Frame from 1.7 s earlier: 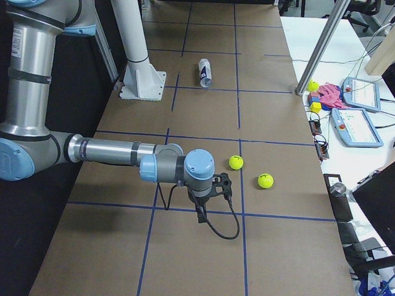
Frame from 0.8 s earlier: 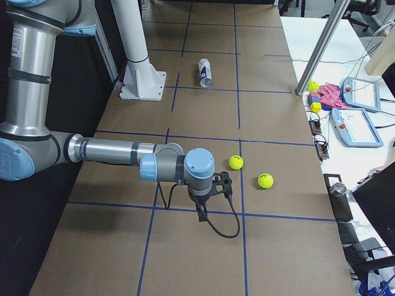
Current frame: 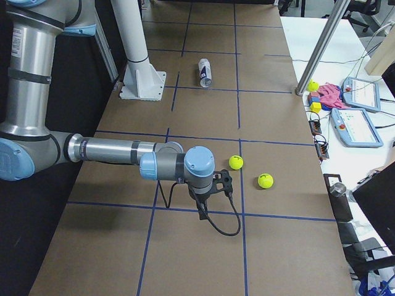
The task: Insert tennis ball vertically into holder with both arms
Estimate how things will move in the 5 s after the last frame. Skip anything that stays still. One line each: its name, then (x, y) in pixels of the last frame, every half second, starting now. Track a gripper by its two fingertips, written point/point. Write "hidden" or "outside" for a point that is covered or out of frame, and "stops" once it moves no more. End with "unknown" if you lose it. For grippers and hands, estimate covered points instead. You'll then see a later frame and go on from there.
robot's left gripper: outside outside (235, 14)/(224, 16) (224, 41)/(212, 42) (215, 57)/(202, 60) (216, 65)/(203, 67) (214, 71)/(201, 73) (213, 73)/(200, 74) (213, 75)/(200, 77) (213, 79)/(200, 80) (213, 80)/(201, 81)

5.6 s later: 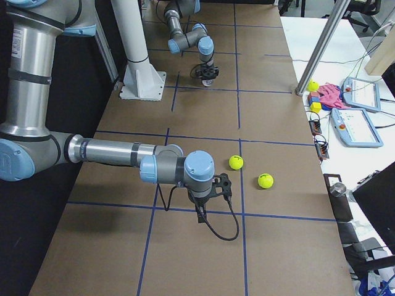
clear tennis ball can: (207, 74) (212, 67) (215, 63) (218, 61) (220, 60) (223, 63) (227, 68) (227, 70) stops
robot's left gripper: (212, 79)/(204, 80) (217, 70)/(208, 72) (222, 62)/(213, 64) (224, 60)/(215, 62) (226, 53)/(216, 55) (232, 56)/(223, 59) (234, 62)/(225, 64) (233, 66)/(224, 69) stops

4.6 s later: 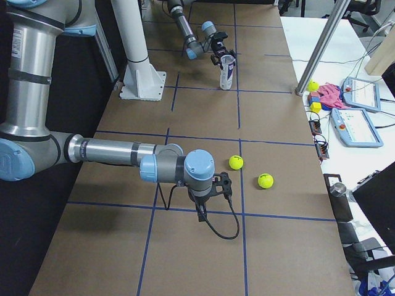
yellow tennis ball: (236, 162) (236, 162) (236, 162) (236, 162) (236, 162) (236, 162) (236, 162) (236, 162) (236, 162) (236, 162) (234, 144)
robot's right gripper: (198, 194)/(201, 216) (198, 194)/(202, 216) (201, 190)/(205, 212) (202, 187)/(207, 209) (214, 169)/(219, 189) (222, 153)/(227, 170) (231, 148)/(236, 164) (233, 150)/(239, 164) (235, 154)/(242, 168) (234, 158)/(239, 169) (235, 152)/(239, 162)

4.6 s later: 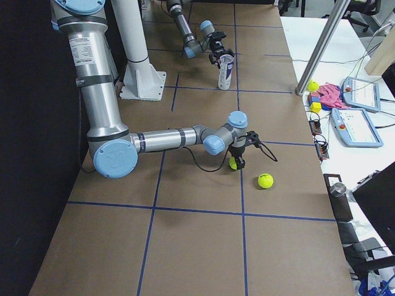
yellow tennis ball: (236, 162) (234, 140) (232, 117) (230, 95) (226, 66) (226, 57) (227, 51) (226, 63) (225, 76) (224, 82) (224, 82)
robot's right gripper: (234, 158)/(239, 168) (235, 149)/(240, 159) (236, 124)/(239, 134) (229, 92)/(230, 101) (226, 64)/(226, 73) (227, 48)/(226, 56) (228, 48)/(227, 55) (226, 49)/(224, 56) (226, 48)/(223, 58) (225, 49)/(223, 59) (229, 55)/(229, 65)

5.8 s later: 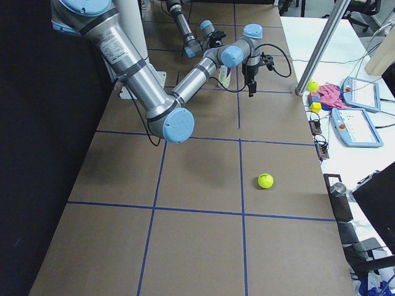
yellow tennis ball: (265, 181) (265, 181) (265, 181) (265, 181) (266, 181) (266, 181) (263, 166) (257, 138) (250, 107) (233, 71) (227, 55)
robot's right gripper: (246, 86)/(251, 97) (252, 116)/(261, 127) (259, 147)/(269, 160) (259, 165)/(270, 177) (259, 174)/(272, 185) (259, 176)/(272, 187) (264, 172)/(272, 180) (264, 143)/(270, 152) (247, 101)/(250, 111) (231, 67)/(231, 75) (226, 51)/(225, 59)

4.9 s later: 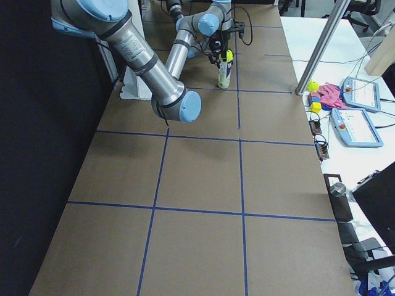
yellow tennis ball: (226, 55) (227, 50) (226, 58) (225, 73) stops
robot's left gripper: (233, 64)/(221, 67) (233, 64)/(221, 67) (233, 64)/(221, 67) (233, 64)/(221, 67) (233, 64)/(221, 67) (234, 61)/(222, 65) (236, 55)/(224, 59) (242, 48)/(230, 52) (251, 42)/(241, 47) (259, 35)/(250, 41) (265, 19)/(256, 26)
robot's right gripper: (226, 53)/(225, 61) (227, 46)/(226, 53) (226, 46)/(225, 54) (226, 45)/(224, 55) (225, 45)/(224, 55) (226, 49)/(226, 59) (230, 60)/(232, 71) (235, 79)/(240, 90) (241, 105)/(249, 117) (238, 132)/(249, 147) (227, 158)/(238, 175)

